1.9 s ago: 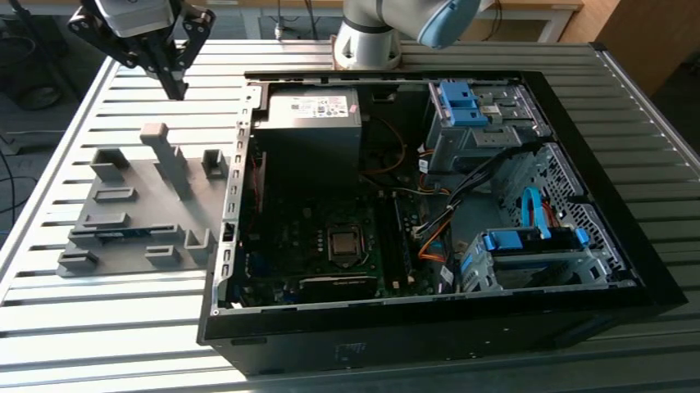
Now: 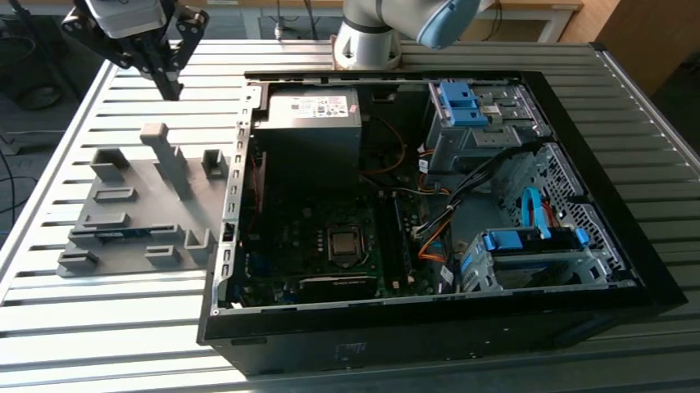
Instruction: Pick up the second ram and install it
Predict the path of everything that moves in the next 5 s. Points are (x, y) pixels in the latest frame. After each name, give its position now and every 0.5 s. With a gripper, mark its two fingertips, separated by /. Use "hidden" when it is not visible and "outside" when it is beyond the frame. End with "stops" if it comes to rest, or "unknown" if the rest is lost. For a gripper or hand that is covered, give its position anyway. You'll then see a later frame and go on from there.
gripper: (176, 97)/(175, 97) (171, 97)/(171, 97) (170, 99)/(169, 99) (168, 101)/(167, 101) (162, 103)/(162, 103) (154, 105)/(154, 105) (146, 106)/(146, 106) (139, 107)/(138, 107) (130, 109)/(129, 109) (121, 112)/(120, 111) (114, 115)/(114, 115)

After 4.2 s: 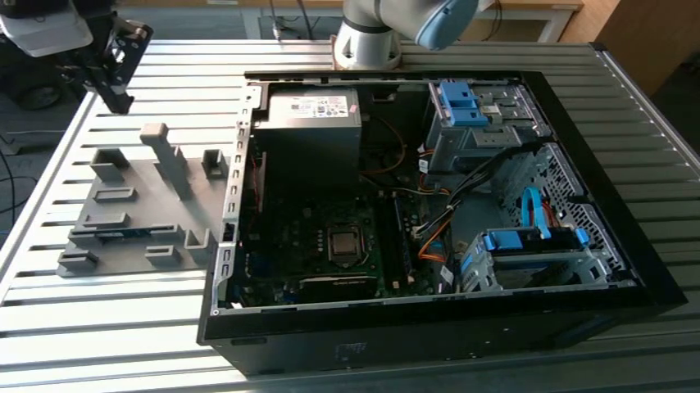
gripper: (126, 110)/(125, 110) (118, 113)/(117, 113) (112, 117)/(111, 117) (106, 121)/(105, 121) (103, 123)/(103, 123) (101, 124)/(100, 124) (93, 126)/(92, 126) (80, 126)/(79, 126) stops

